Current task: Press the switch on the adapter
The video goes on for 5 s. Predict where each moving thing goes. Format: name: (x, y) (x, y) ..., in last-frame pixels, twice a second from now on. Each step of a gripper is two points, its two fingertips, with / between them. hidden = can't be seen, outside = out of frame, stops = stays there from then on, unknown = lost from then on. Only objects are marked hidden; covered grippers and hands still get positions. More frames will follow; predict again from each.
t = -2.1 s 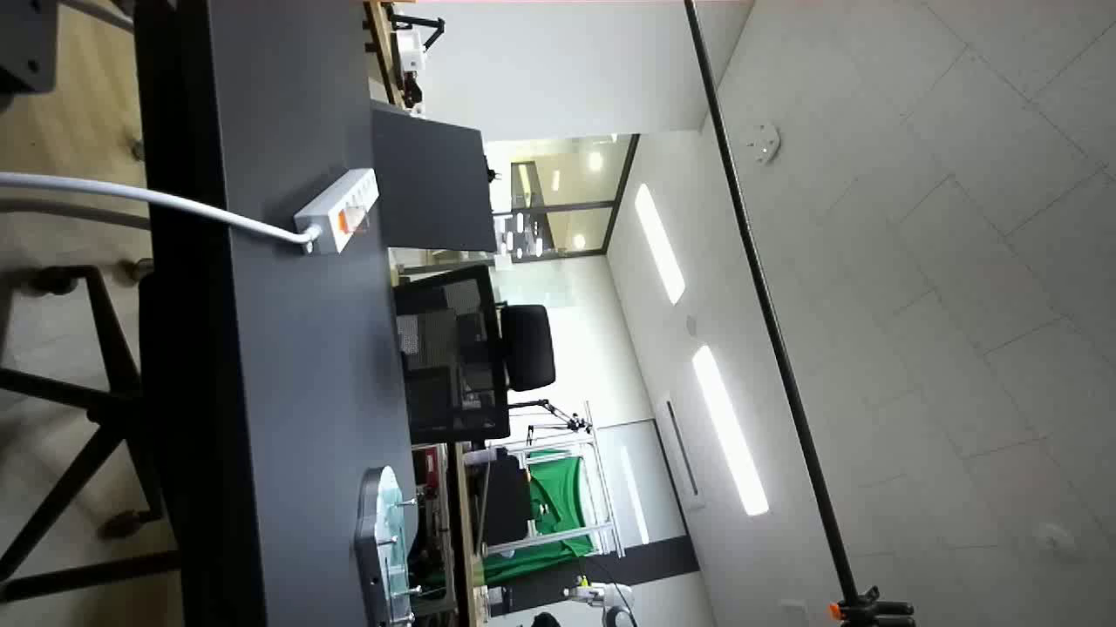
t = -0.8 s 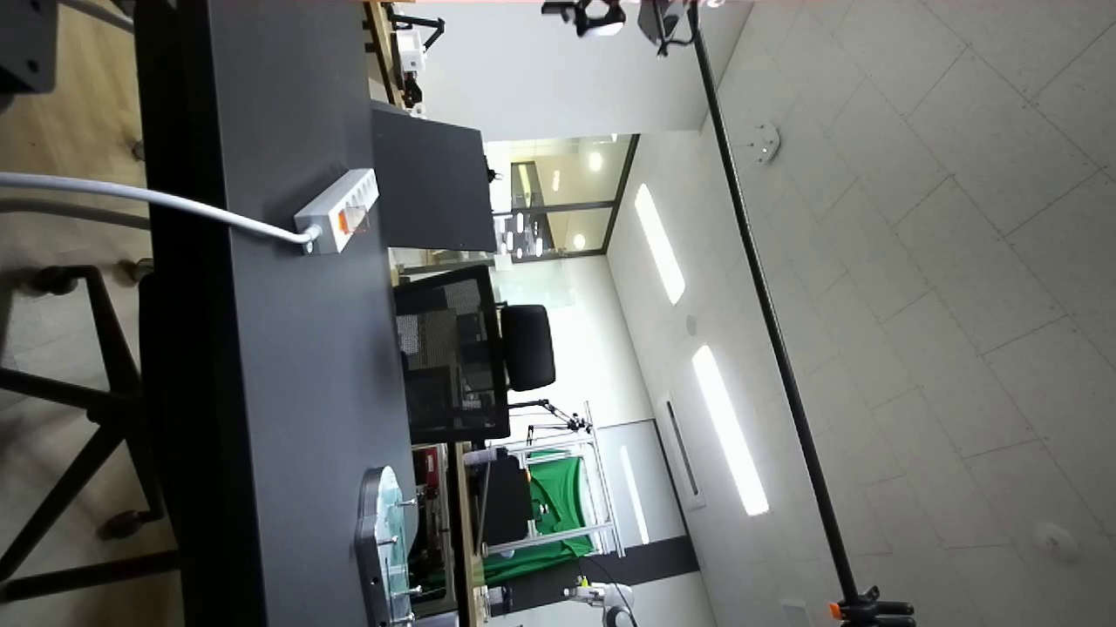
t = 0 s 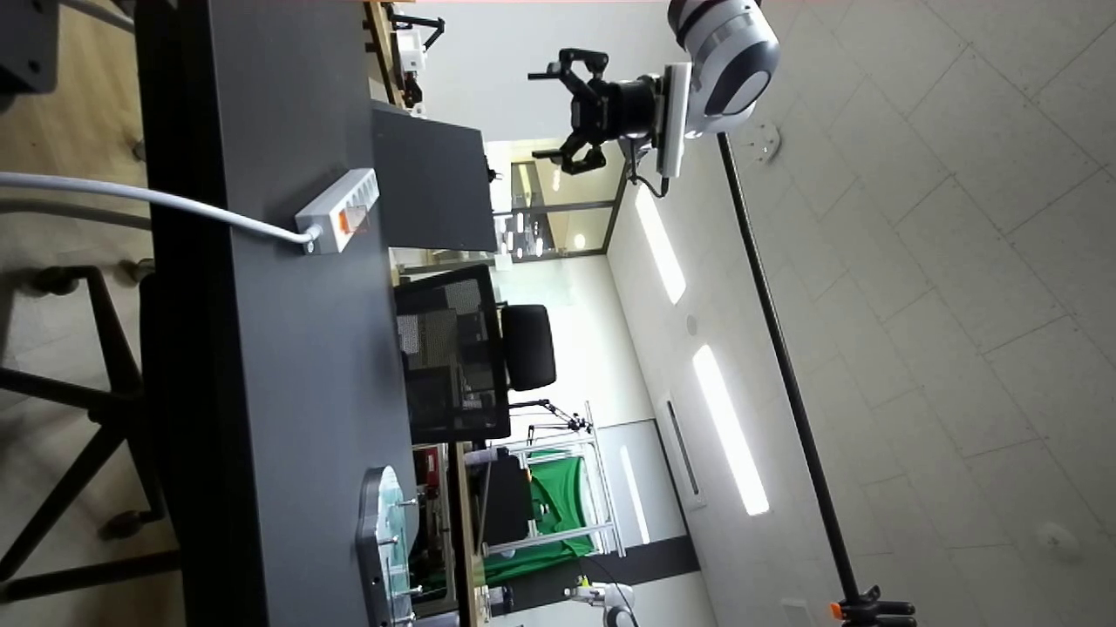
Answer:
black robot gripper: (528, 77)/(534, 155) (530, 75)/(535, 154) (512, 111)/(517, 182) (438, 176)/(442, 214) (387, 204)/(388, 215) (377, 209)/(377, 214) (373, 212)/(373, 218) (367, 216)/(367, 223) (361, 219)/(361, 226) (355, 219)/(355, 224) (347, 212)/(347, 219)

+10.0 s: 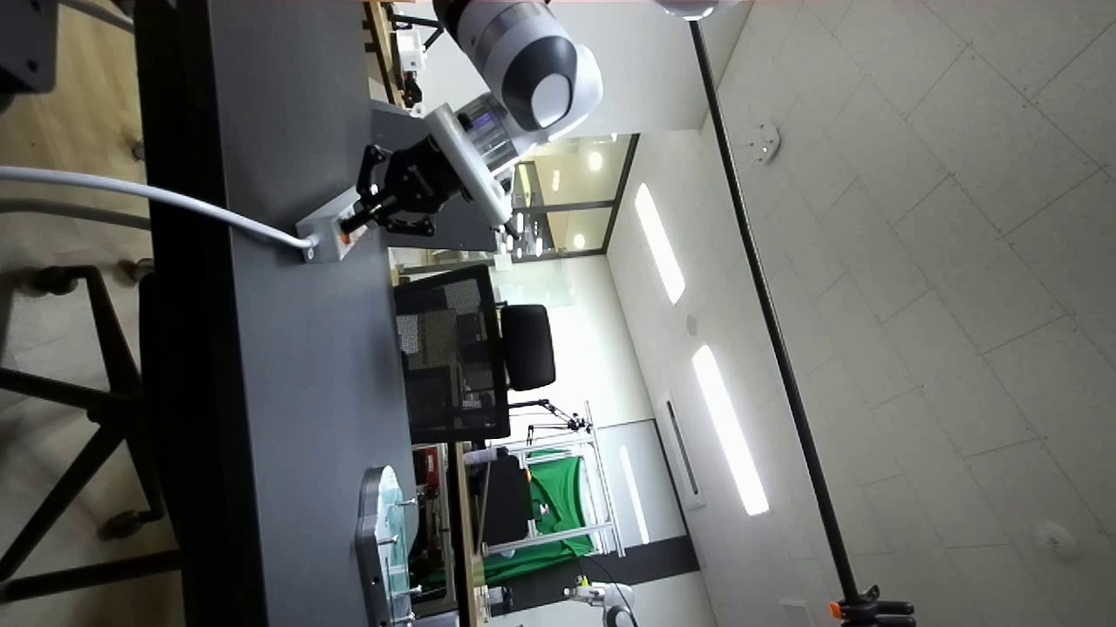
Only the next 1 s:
black robot gripper: (340, 225)/(345, 232) (395, 216)/(405, 228) (409, 186)/(433, 223)

